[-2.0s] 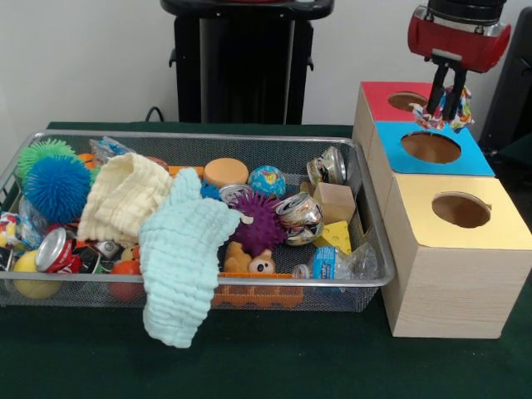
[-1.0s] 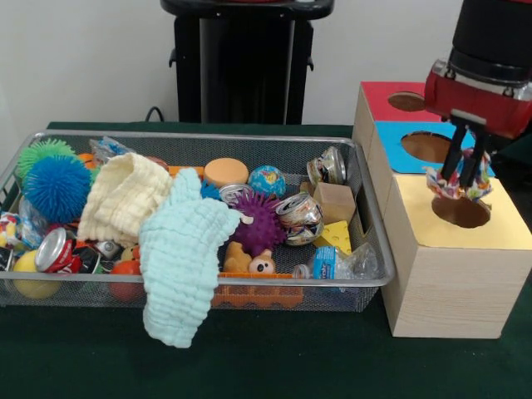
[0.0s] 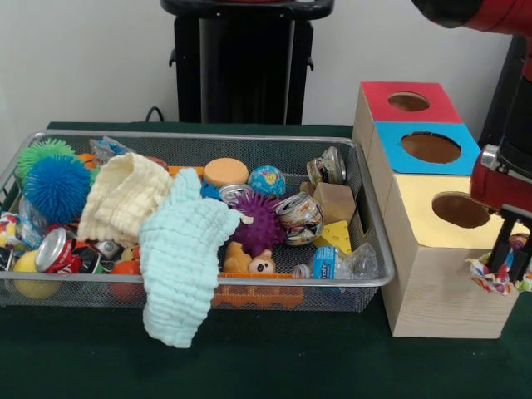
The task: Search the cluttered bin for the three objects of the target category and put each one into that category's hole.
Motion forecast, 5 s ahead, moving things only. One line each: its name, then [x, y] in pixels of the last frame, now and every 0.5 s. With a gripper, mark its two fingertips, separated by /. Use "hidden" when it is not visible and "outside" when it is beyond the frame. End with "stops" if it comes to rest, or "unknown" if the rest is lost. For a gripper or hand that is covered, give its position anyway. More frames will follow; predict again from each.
crumpled colorful paper: [505, 268] [529, 257] [530, 211] [521, 201] [492, 208] [462, 209] [439, 198] [439, 198] [474, 200] [486, 206] [474, 213]
gripper: [499, 273]/[499, 273] [527, 253]/[527, 253] outside [530, 198]/[530, 198] [478, 214]/[478, 214] [448, 216]/[447, 216] [424, 200]/[424, 200] [427, 202]/[427, 202] [467, 203]/[467, 203] [484, 210]/[484, 209] [455, 221]/[455, 221]

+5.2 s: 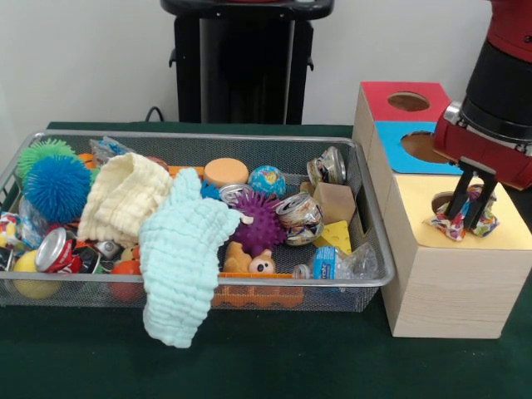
crumpled colorful paper: [465, 215] [461, 213] [472, 201] [478, 186] [461, 192] [448, 203] [450, 205] [452, 208] [457, 209] [463, 211] [463, 211]
gripper: [453, 221]/[453, 221] [451, 217]/[451, 217] [469, 209]/[469, 209] [466, 187]/[466, 187] [447, 194]/[447, 194] [434, 208]/[434, 208] [435, 210]/[435, 210] [437, 214]/[437, 214] [440, 216]/[440, 216] [451, 223]/[451, 223] [451, 224]/[451, 224]

